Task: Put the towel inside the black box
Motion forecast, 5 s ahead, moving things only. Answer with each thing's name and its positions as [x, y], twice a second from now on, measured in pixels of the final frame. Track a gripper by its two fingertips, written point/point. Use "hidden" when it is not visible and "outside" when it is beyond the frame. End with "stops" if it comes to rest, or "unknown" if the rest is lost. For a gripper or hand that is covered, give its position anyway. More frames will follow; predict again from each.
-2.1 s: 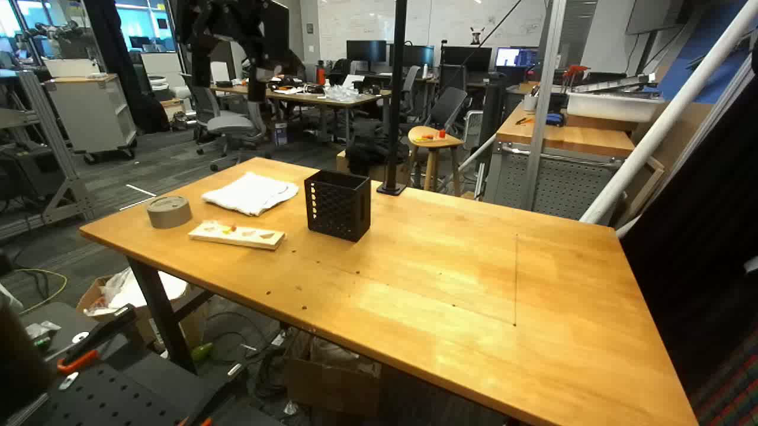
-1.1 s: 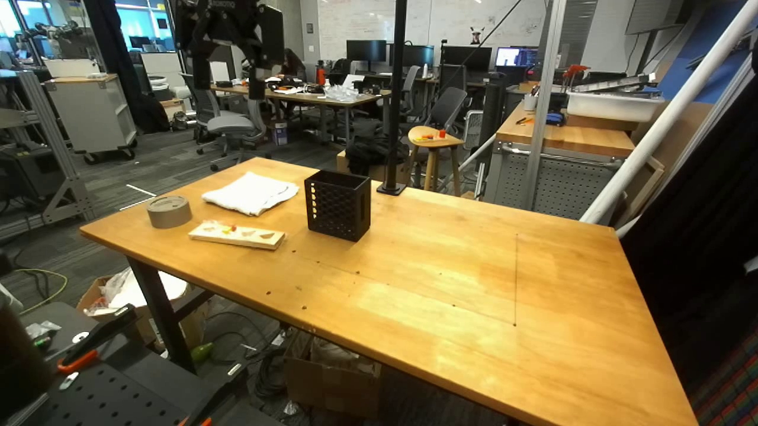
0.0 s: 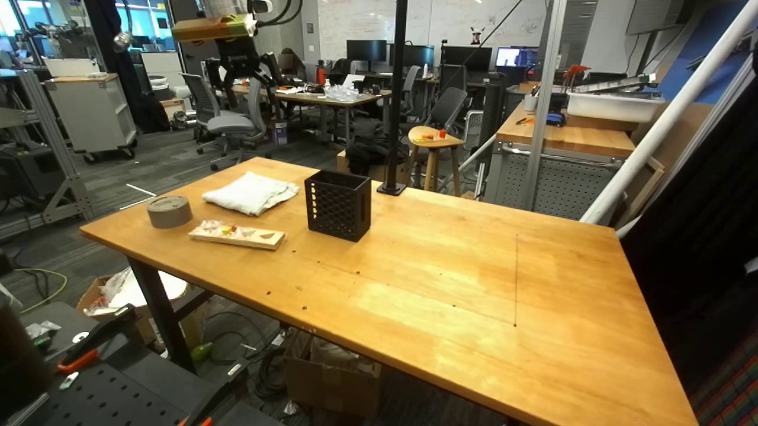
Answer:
white towel: [251, 193] [251, 193] [251, 193] [251, 193] [252, 194] [262, 193] [272, 186] [279, 159] [299, 140] [320, 142] [335, 161]
gripper: [273, 104]/[238, 107] [271, 131]/[238, 134] [268, 161]/[237, 163] [261, 188]/[232, 187] [263, 193]/[238, 192] [263, 189]/[255, 189] [275, 180]/[271, 180] [286, 145]/[281, 146] [306, 121]/[301, 122] [333, 120]/[327, 121] [349, 145]/[342, 146]

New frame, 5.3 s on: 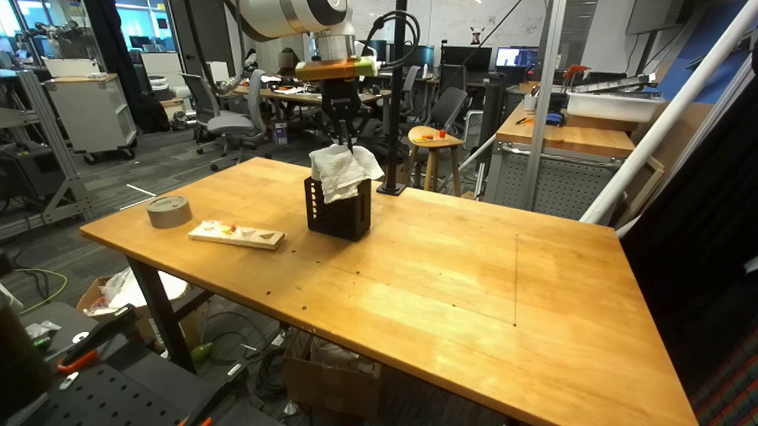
white towel: [343, 170] [339, 181] [338, 185] [336, 182] stops
gripper: [352, 155]/[345, 156] [344, 171]/[338, 171] [342, 180]/[336, 180] [339, 191]/[333, 190] [334, 196]/[328, 194] [344, 192]/[323, 189] [348, 175]/[325, 174] [355, 161]/[329, 162] [364, 156]/[331, 158] [364, 167]/[333, 169] [351, 176]/[343, 176]

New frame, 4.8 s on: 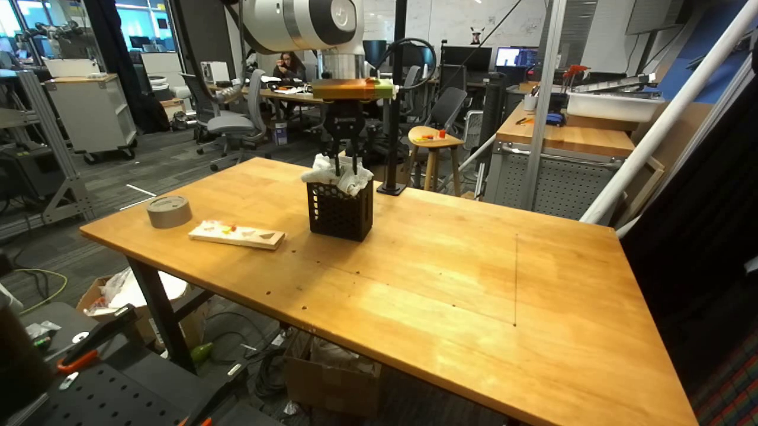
white towel: [339, 178] [338, 176] [337, 177] [336, 186] [332, 197] [329, 205] [331, 201] stops
gripper: [356, 175]/[339, 176] [347, 173]/[344, 173] [342, 171]/[338, 172] [340, 184]/[337, 184] [334, 200]/[331, 200] [320, 212]/[317, 211] [337, 196]/[329, 195] [348, 165]/[325, 163] [330, 154]/[312, 153] [323, 160]/[303, 160] [337, 163]/[314, 164]

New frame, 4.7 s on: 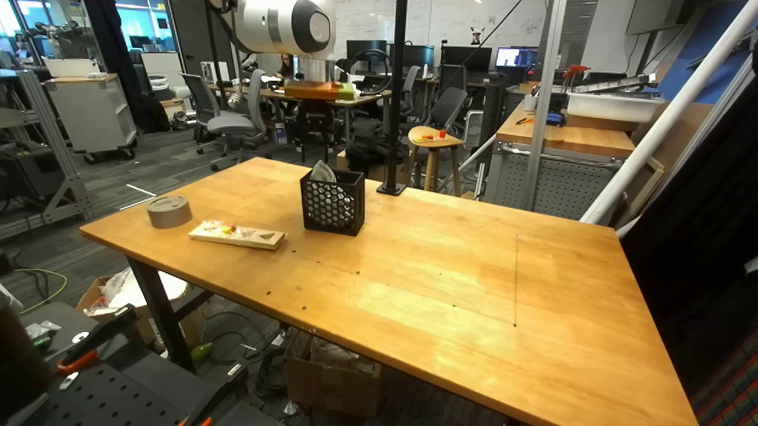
gripper: [327, 163]/[306, 163] [338, 162]/[317, 163] [336, 165]/[319, 166] [328, 172]/[325, 172] [328, 172]/[326, 172] [327, 175]/[325, 175] [325, 185]/[323, 185] [325, 188]/[323, 188] [325, 199]/[323, 199] [317, 209]/[315, 209] [312, 209]/[310, 209]

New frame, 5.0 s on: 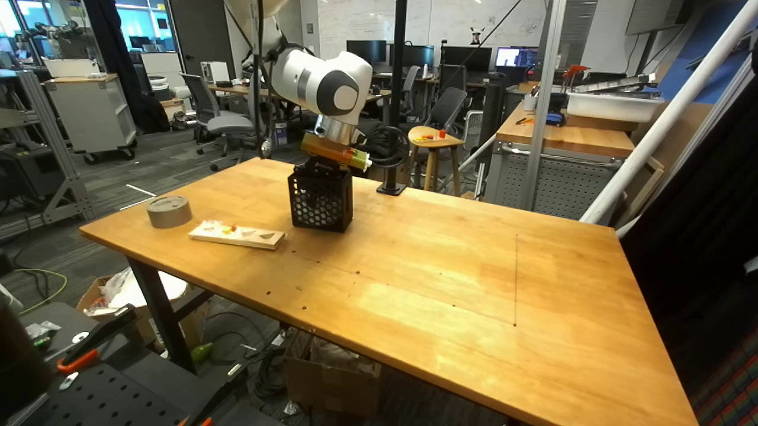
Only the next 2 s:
gripper: [312, 209]/[310, 209] [315, 197]/[313, 196] [327, 173]/[324, 173] [361, 162]/[337, 159] [380, 169]/[335, 167]

